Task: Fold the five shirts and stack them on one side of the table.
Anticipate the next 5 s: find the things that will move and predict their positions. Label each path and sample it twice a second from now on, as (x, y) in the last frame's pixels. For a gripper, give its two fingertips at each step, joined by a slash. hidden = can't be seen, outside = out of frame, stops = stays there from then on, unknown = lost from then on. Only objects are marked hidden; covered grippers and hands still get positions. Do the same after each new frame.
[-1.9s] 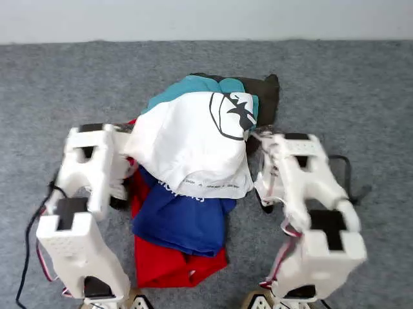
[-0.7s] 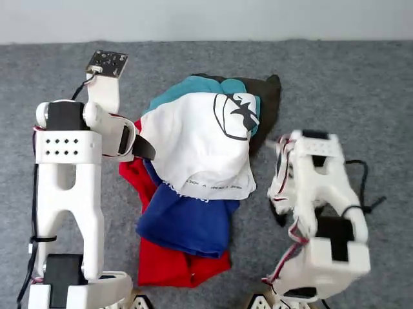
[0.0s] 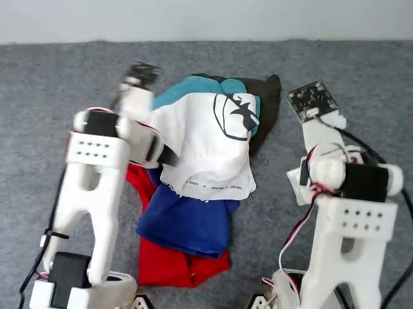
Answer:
white printed shirt: (199, 145) (197, 149) (197, 151) (156, 144) (115, 137) (82, 134) (61, 136) (52, 140) stops
royal blue shirt: (186, 209) (185, 209) (182, 210) (139, 202) (96, 195) (63, 190) (45, 190) (35, 191) stops
teal shirt: (199, 115) (199, 115) (199, 115) (196, 116) (193, 117) (191, 117) (190, 117) (189, 117) (189, 117) (191, 117) (193, 114)
red shirt: (168, 211) (168, 211) (168, 211) (165, 212) (162, 212) (160, 212) stops
left gripper: (131, 156)/(177, 164) (137, 164)/(181, 172) (142, 169)/(179, 177) (97, 161)/(122, 166) (53, 152)/(66, 155) (22, 147)/(32, 147) (11, 149)/(30, 144) (3, 147)/(34, 137) (77, 145)/(120, 142) (141, 141)/(188, 142) (164, 132)/(194, 133)
right gripper: (316, 191)/(367, 162) (319, 211)/(377, 171) (314, 225)/(364, 191) (314, 225)/(365, 191) (314, 225)/(365, 191) (313, 225)/(364, 191) (310, 224)/(359, 191) (308, 223)/(357, 191) stops

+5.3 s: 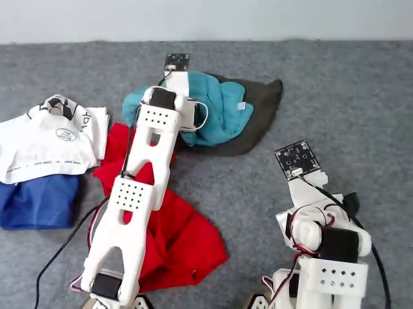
teal shirt: (192, 110) (107, 100) (9, 107) (25, 121) stops
dark olive shirt: (227, 115) (150, 113) (42, 115) (52, 121) stops
red shirt: (157, 211) (157, 211) (157, 211) (157, 211) (157, 211) (157, 211) (159, 212) (163, 208) (172, 202) (191, 203) (197, 208)
left gripper: (179, 126)/(185, 127) (86, 115)/(91, 115) (3, 134)/(4, 131) (19, 141)/(42, 134) (68, 176)/(104, 169) (110, 189)/(142, 191) (128, 178)/(144, 181) (141, 155)/(148, 157) (170, 133)/(176, 136) (234, 143)/(240, 147) (264, 160)/(269, 165)
right gripper: (308, 225)/(355, 193) (308, 225)/(355, 193) (308, 225)/(355, 193) (308, 225)/(355, 193) (308, 225)/(355, 193) (308, 225)/(355, 193) (308, 225)/(355, 193) (308, 225)/(355, 193) (319, 228)/(367, 203) (362, 244)/(412, 244) (361, 246)/(412, 249)

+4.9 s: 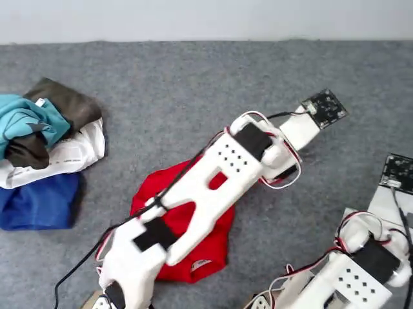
left gripper: (268, 165)/(272, 170) (249, 154)/(256, 163) (230, 188)/(243, 207) (223, 196)/(237, 215) (216, 203)/(230, 223) (212, 211)/(224, 226) (209, 210)/(217, 218) (205, 190)/(212, 196) (186, 170)/(192, 174) (156, 169)/(162, 171) (156, 168)/(161, 171)
right gripper: (363, 245)/(412, 247) (357, 249)/(412, 256) (354, 251)/(412, 258) (354, 251)/(412, 258) (354, 251)/(412, 258) (354, 251)/(412, 258) (353, 252)/(412, 259) (347, 251)/(408, 256) (314, 239)/(368, 237) (268, 222)/(310, 212) (267, 196)/(303, 191)

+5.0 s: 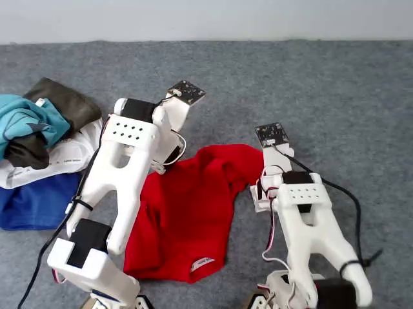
red shirt: (199, 209) (197, 208) (197, 208) (197, 208) (197, 208) (197, 208) (197, 208) (197, 207) (188, 178) (179, 149) (171, 138)
left gripper: (156, 168)/(161, 171) (156, 168)/(161, 171) (156, 168)/(161, 171) (156, 168)/(161, 171) (156, 169)/(161, 171) (156, 171)/(161, 174) (156, 171)/(161, 174) (156, 171)/(161, 174) (124, 122)/(132, 124) (93, 73)/(103, 74) (64, 46)/(74, 46)
right gripper: (267, 196)/(303, 191) (256, 201)/(289, 191) (257, 193)/(290, 184) (246, 196)/(278, 184) (253, 197)/(283, 188) (254, 200)/(278, 192) (259, 193)/(274, 189) (264, 187)/(270, 185) (285, 143)/(292, 141) (306, 98)/(314, 96) (330, 80)/(339, 78)

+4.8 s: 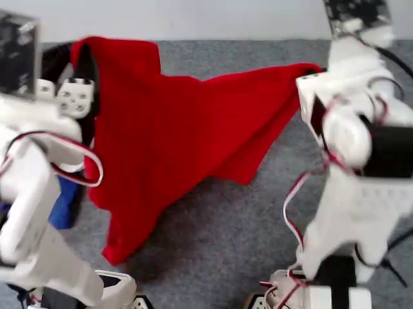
red shirt: (173, 132) (169, 146) (165, 161) (163, 167) (166, 142) (168, 142) (171, 166) (186, 148) (192, 134) (199, 148) (201, 157)
left gripper: (75, 44)/(86, 44) (48, 48)/(55, 49) (21, 53)/(25, 53) (0, 44)/(0, 44) (6, 14)/(19, 16) (15, 12)/(28, 13) (0, 37)/(7, 36) (59, 14)/(70, 17) (81, 0)/(91, 0) (90, 22)/(107, 22) (108, 57)/(132, 59)
right gripper: (318, 71)/(327, 70) (347, 93)/(358, 91) (376, 115)/(388, 113) (392, 126)/(407, 122) (370, 126)/(383, 125) (369, 128)/(383, 127) (376, 153)/(389, 149) (361, 129)/(374, 129) (324, 82)/(332, 81) (315, 79)/(322, 78) (308, 92)/(314, 92)

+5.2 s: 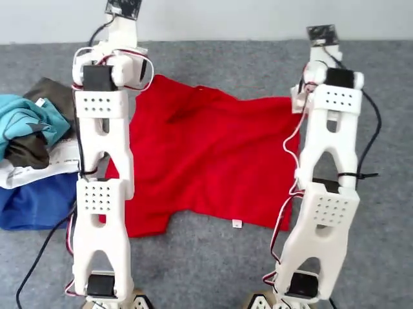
red shirt: (200, 158) (200, 159) (200, 159) (200, 159) (200, 159) (200, 159) (200, 159) (196, 161) (192, 162) (188, 173) (185, 178)
left gripper: (116, 72)/(143, 75) (120, 83)/(146, 86) (137, 101)/(160, 104) (156, 113)/(176, 118) (156, 114)/(174, 118) (155, 114)/(170, 118) (154, 115)/(167, 118) (144, 98)/(154, 100) (133, 80)/(140, 82) (126, 110)/(132, 112) (119, 153)/(126, 155)
right gripper: (306, 100)/(312, 100) (291, 110)/(297, 109) (288, 114)/(294, 114) (287, 116)/(294, 116) (287, 117)/(294, 116) (287, 117)/(294, 116) (287, 117)/(294, 116) (287, 133)/(294, 133) (287, 152)/(294, 150) (288, 185)/(295, 183) (287, 200)/(294, 198)

